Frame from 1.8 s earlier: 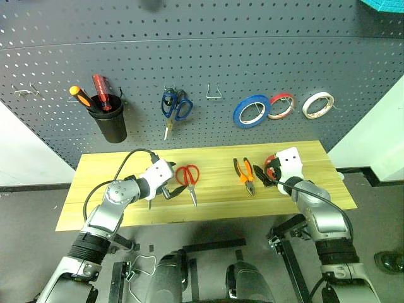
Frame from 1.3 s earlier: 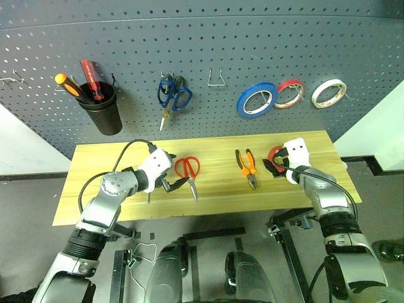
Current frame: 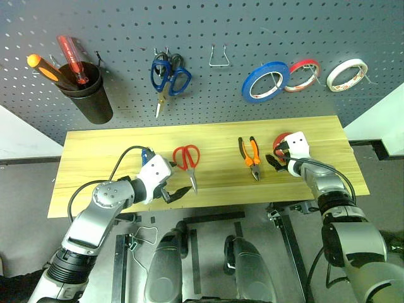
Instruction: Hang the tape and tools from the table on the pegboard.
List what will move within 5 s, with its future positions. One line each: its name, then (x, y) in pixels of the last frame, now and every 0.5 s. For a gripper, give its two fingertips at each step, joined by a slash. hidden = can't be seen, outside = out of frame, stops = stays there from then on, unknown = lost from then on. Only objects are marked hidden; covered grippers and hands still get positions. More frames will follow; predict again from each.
large red tape roll: (286, 145) (287, 144) (287, 143) (288, 143) (294, 148) (340, 140) (374, 95) (357, 85) (333, 80) (309, 77) (308, 76)
left gripper: (177, 164)/(192, 187) (172, 162)/(187, 185) (168, 159)/(183, 184) (167, 157)/(183, 182) (177, 146)/(193, 172) (188, 136)/(204, 164) (190, 129)/(207, 156) (186, 123)/(206, 150) (191, 115)/(211, 143) (191, 112)/(211, 140) (187, 120)/(207, 147)
right gripper: (266, 155)/(280, 145) (268, 155)/(283, 144) (269, 155)/(284, 144) (276, 152)/(282, 147) (282, 157)/(288, 152) (315, 148)/(325, 145) (340, 105)/(356, 101) (324, 94)/(340, 91) (305, 88)/(318, 85) (285, 88)/(297, 85) (268, 107)/(285, 102)

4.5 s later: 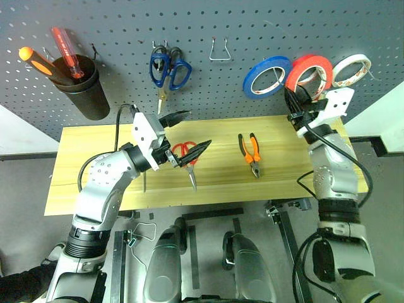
left gripper: (191, 112)/(211, 140) (187, 120)/(207, 147) (182, 128)/(202, 154) (178, 135)/(198, 159) (179, 140)/(199, 163) (180, 142)/(200, 166) (180, 144)/(201, 167) (179, 146)/(200, 168) (178, 145)/(199, 167) (176, 139)/(198, 162) (176, 131)/(197, 154)
right gripper: (285, 88)/(297, 85) (268, 107)/(285, 102) (251, 127)/(273, 120) (233, 141)/(259, 134) (226, 145)/(246, 134) (230, 149)/(244, 135) (236, 152)/(248, 138) (240, 155)/(252, 141) (241, 155)/(254, 145) (243, 153)/(253, 149) (238, 150)/(253, 145)

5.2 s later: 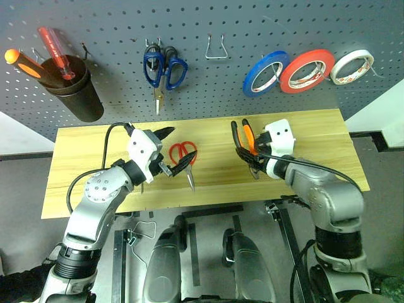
large red tape roll: (307, 71) (300, 72) (294, 73) (292, 73) (295, 73) (295, 73) (294, 73) (294, 73) stops
orange and black pliers: (247, 148) (238, 101) (228, 54) (221, 34) (216, 23) (215, 12) (214, 17) (218, 20) (229, 22) (221, 38) (224, 39)
left gripper: (175, 128)/(197, 150) (174, 123)/(197, 145) (173, 119)/(197, 140) (172, 118)/(197, 138) (172, 118)/(197, 139) (171, 117)/(196, 139) (168, 118)/(194, 140) (166, 122)/(192, 143) (165, 123)/(191, 145) (167, 121)/(193, 143) (189, 151)/(211, 177)
right gripper: (237, 149)/(252, 144) (226, 103)/(242, 98) (215, 56)/(231, 52) (206, 37)/(225, 32) (201, 21)/(222, 17) (201, 5)/(222, 2) (199, 10)/(220, 8) (202, 11)/(222, 11) (212, 11)/(231, 13) (205, 25)/(234, 22) (211, 43)/(246, 32)

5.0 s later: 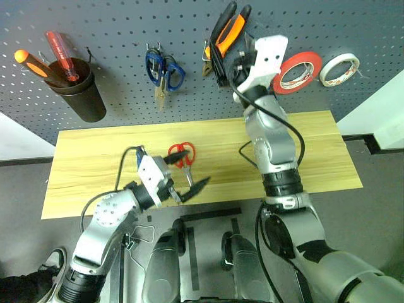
large red tape roll: (297, 73) (290, 81) (283, 88) (283, 88) (285, 88) (285, 87) (287, 86) (289, 85) (291, 84) stops
orange and black pliers: (224, 39) (220, 54) (218, 61) (218, 60) (221, 60) (220, 59) (222, 58) (223, 57) (224, 55) stops
red-handled scissors: (184, 162) (184, 167) (186, 170) (186, 170) (186, 170) (185, 170) (186, 169) (186, 169) (190, 163) (194, 158) (190, 132)
left gripper: (189, 151)/(211, 177) (192, 152)/(212, 179) (188, 155)/(211, 169) (155, 172)/(183, 170) (164, 172)/(193, 170) (175, 176)/(201, 175) (175, 177)/(201, 176) (178, 177)/(199, 175) (185, 173)/(198, 172) (192, 169)/(197, 169) (186, 143)/(192, 144)
right gripper: (211, 43)/(246, 32) (226, 70)/(259, 59) (220, 121)/(246, 103) (216, 120)/(242, 106) (215, 122)/(241, 109) (216, 123)/(242, 110) (217, 125)/(244, 112) (218, 126)/(245, 112) (220, 124)/(247, 111) (221, 122)/(249, 110) (222, 121)/(251, 109)

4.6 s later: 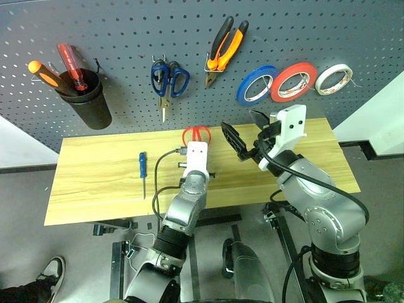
large red tape roll: (294, 82) (293, 82) (292, 82) (291, 83) (290, 83) (289, 82) (286, 81) (284, 81) (283, 79) (285, 76) (288, 73)
orange and black pliers: (225, 52) (224, 53) (224, 53) (224, 53) (224, 53) (222, 53) (219, 52) (216, 52) (215, 50) (216, 46) (217, 42)
red-handled scissors: (196, 150) (189, 128) (181, 106) (171, 96) (170, 94) (167, 92) (163, 91) (160, 91) (159, 89) (159, 86) (158, 83)
left gripper: (193, 159)/(198, 159) (184, 139)/(190, 140) (174, 119)/(182, 121) (162, 109)/(173, 111) (161, 107)/(171, 109) (154, 112)/(166, 113) (137, 133)/(156, 131) (121, 153)/(146, 148) (120, 162)/(147, 157) (123, 163)/(149, 159) (127, 163)/(150, 161)
right gripper: (221, 122)/(249, 110) (223, 121)/(251, 109) (225, 120)/(254, 108) (226, 120)/(255, 108) (226, 121)/(255, 109) (225, 123)/(254, 112) (221, 128)/(248, 114) (216, 132)/(243, 117) (214, 135)/(242, 120) (215, 135)/(243, 121) (217, 136)/(244, 122)

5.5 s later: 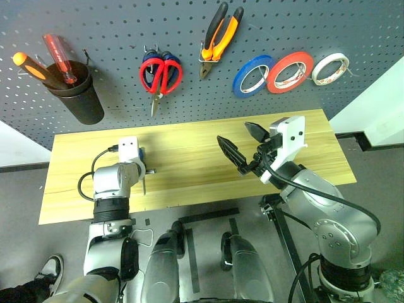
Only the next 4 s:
large red tape roll: (290, 73) (290, 73) (290, 73) (289, 79) (287, 84) (287, 84) (287, 84) (283, 83) (283, 83)
orange and black pliers: (219, 40) (219, 40) (220, 42) (222, 49) (222, 55) (223, 55) (223, 55) (219, 55) (219, 55)
red-handled scissors: (160, 83) (159, 83) (161, 83) (165, 87) (167, 90) (169, 90) (169, 90) (165, 90) (165, 91)
blue screwdriver: (142, 169) (166, 150) (169, 166) (136, 100) (101, 35) (74, 28) (75, 49) (82, 70) hidden
left gripper: (138, 165)/(144, 165) (162, 148)/(169, 148) (166, 164)/(172, 167) (131, 100)/(141, 101) (94, 36)/(109, 35) (65, 19)/(80, 20) (69, 47)/(82, 48) (67, 61)/(89, 61) (78, 43)/(117, 42)
right gripper: (217, 136)/(244, 122) (218, 131)/(246, 117) (222, 122)/(249, 108) (218, 129)/(242, 109) (213, 137)/(232, 110) (215, 121)/(234, 90) (223, 101)/(244, 67) (223, 95)/(246, 61) (219, 100)/(241, 65)

